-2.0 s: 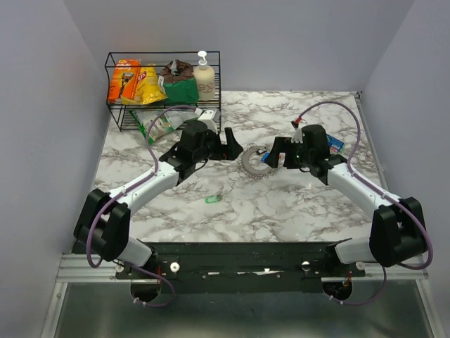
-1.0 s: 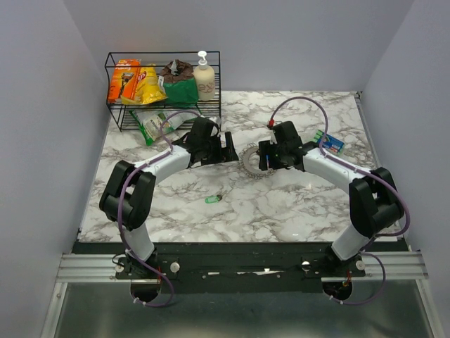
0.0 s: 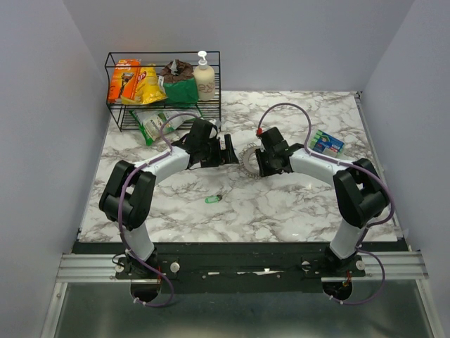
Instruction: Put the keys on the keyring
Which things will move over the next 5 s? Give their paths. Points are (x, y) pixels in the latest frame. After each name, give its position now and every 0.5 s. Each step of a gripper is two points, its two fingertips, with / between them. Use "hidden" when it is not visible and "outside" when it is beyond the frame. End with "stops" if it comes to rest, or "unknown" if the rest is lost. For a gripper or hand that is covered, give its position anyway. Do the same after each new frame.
metal keyring disc with blue and red tagged keys: (257, 161) (257, 161) (254, 162) (246, 170) (239, 181) stops
robot's left gripper: (219, 164)/(237, 161) (219, 166)/(237, 163) (219, 166)/(237, 164) (217, 166)/(235, 164) (213, 160)/(232, 159) (211, 159)/(230, 157) (214, 154)/(233, 153) (220, 151)/(237, 150) (230, 151)/(243, 150) (234, 153)/(246, 153) (234, 154)/(245, 153)
robot's right gripper: (260, 174)/(268, 172) (263, 175)/(265, 175) (261, 175)/(262, 175) (250, 185)/(250, 185) (243, 188)/(253, 184) (251, 169)/(271, 166) (266, 161)/(284, 165) (263, 162)/(280, 165) (261, 164)/(278, 167) (260, 169)/(277, 173) (259, 172)/(276, 176)

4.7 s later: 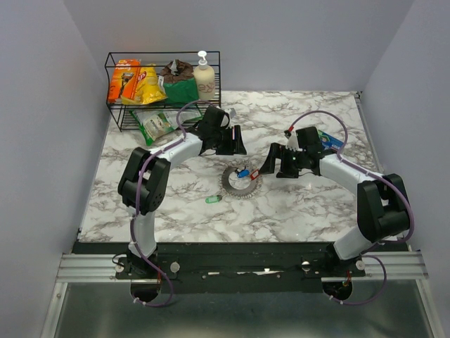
metal keyring disc with blue and red tagged keys: (240, 181) (240, 181) (240, 181) (240, 181) (240, 181) (240, 181) (240, 181) (240, 180) (241, 175) (244, 162) (250, 159)
robot's left gripper: (234, 153)/(246, 153) (236, 154)/(245, 154) (238, 156)/(245, 156) (237, 157)/(241, 157) (236, 160)/(239, 160) (236, 161)/(239, 161) (238, 160)/(240, 160) (240, 160)/(240, 160) (243, 153)/(243, 153) (245, 145)/(245, 145) (255, 143)/(255, 143)
robot's right gripper: (260, 172)/(276, 176) (259, 172)/(275, 176) (259, 172)/(275, 176) (259, 173)/(276, 177) (259, 174)/(276, 178) (259, 174)/(276, 178) (259, 174)/(276, 178) (259, 174)/(276, 178) (261, 166)/(277, 169) (264, 151)/(280, 149) (266, 148)/(278, 139)

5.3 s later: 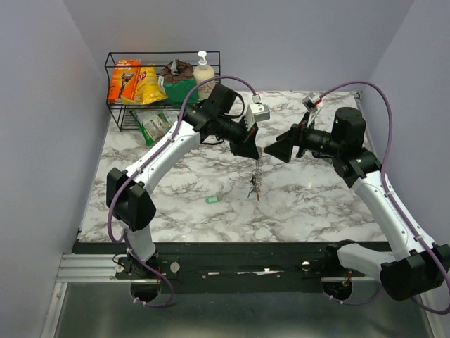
robot's left gripper: (259, 156)/(259, 156) (260, 151)/(260, 151) (262, 148)/(262, 148) (262, 147)/(262, 147) (262, 146)/(262, 146) (263, 154)/(263, 154) (265, 155)/(265, 155) (269, 150)/(269, 150) (270, 148)/(270, 148) stops
robot's right gripper: (265, 148)/(276, 138) (263, 158)/(270, 148) (260, 160)/(266, 151) (261, 166)/(265, 157) (264, 169)/(268, 158) (267, 157)/(272, 144) (270, 156)/(273, 142) (269, 159)/(270, 150) (269, 157)/(269, 150) (268, 152)/(268, 152) (269, 152)/(269, 152)

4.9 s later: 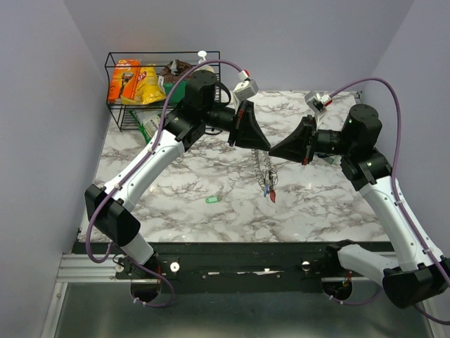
metal keyring disc with blue and red tagged keys: (265, 169) (264, 165) (265, 160) (266, 158) (266, 158) (267, 159) (267, 159) (265, 157) (256, 169) stops
robot's left gripper: (271, 147)/(270, 147) (273, 135)/(272, 147) (260, 125)/(258, 135) (267, 129)/(266, 138) (269, 139)/(269, 145) (271, 139)/(271, 145) (273, 139)/(273, 139) (270, 137)/(270, 137) (262, 151)/(262, 151) (261, 156)/(261, 156) (262, 157)/(262, 157)
robot's right gripper: (269, 152)/(269, 152) (268, 150)/(268, 150) (272, 147)/(272, 147) (274, 143)/(274, 143) (274, 143)/(274, 143) (274, 143)/(274, 143) (273, 143)/(273, 143) (272, 151)/(277, 136) (274, 157)/(278, 133) (270, 159)/(269, 144) (267, 160)/(266, 150)

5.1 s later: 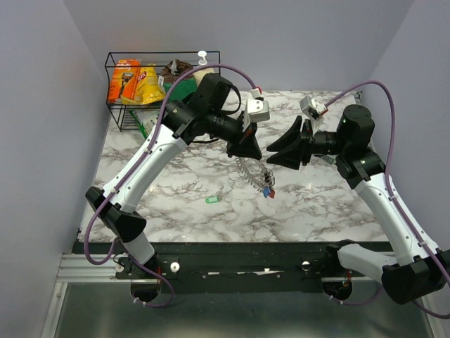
metal keyring disc with blue and red tagged keys: (257, 173) (259, 176) (257, 177) (261, 168) (266, 164) (270, 160) (276, 157) stops
robot's left gripper: (262, 157)/(262, 157) (264, 157)/(264, 157) (264, 156)/(264, 156) (268, 146)/(268, 154) (254, 122)/(256, 140) (256, 116)/(258, 131) (267, 124)/(271, 136) (269, 130)/(271, 143) (273, 129)/(274, 141) (277, 129)/(277, 140) (281, 133)/(281, 140)
robot's right gripper: (267, 160)/(266, 149) (265, 159)/(265, 155) (264, 157)/(264, 157) (266, 154)/(266, 154) (271, 148)/(271, 148) (274, 143)/(274, 143) (282, 141)/(282, 141) (288, 137)/(288, 137) stops

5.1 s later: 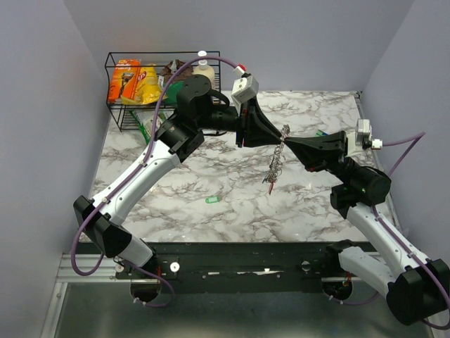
metal keyring disc with blue and red tagged keys: (278, 156) (278, 155) (276, 155) (269, 152) (258, 154) (257, 156) (258, 157) stops
robot's left gripper: (282, 135)/(282, 140) (282, 137)/(282, 137) (278, 136)/(278, 136) (269, 136)/(269, 136) (258, 140)/(258, 140) (257, 141)/(257, 141) (259, 144)/(259, 144) (259, 145)/(259, 145) (260, 144)/(261, 146) (258, 140)/(261, 152) (252, 136)/(257, 156)
robot's right gripper: (287, 137)/(287, 137) (286, 137)/(286, 137) (280, 149)/(283, 134) (275, 147)/(284, 118) (267, 151)/(273, 125) (264, 147)/(266, 135) (263, 144)/(264, 136) (262, 143)/(262, 143) stops

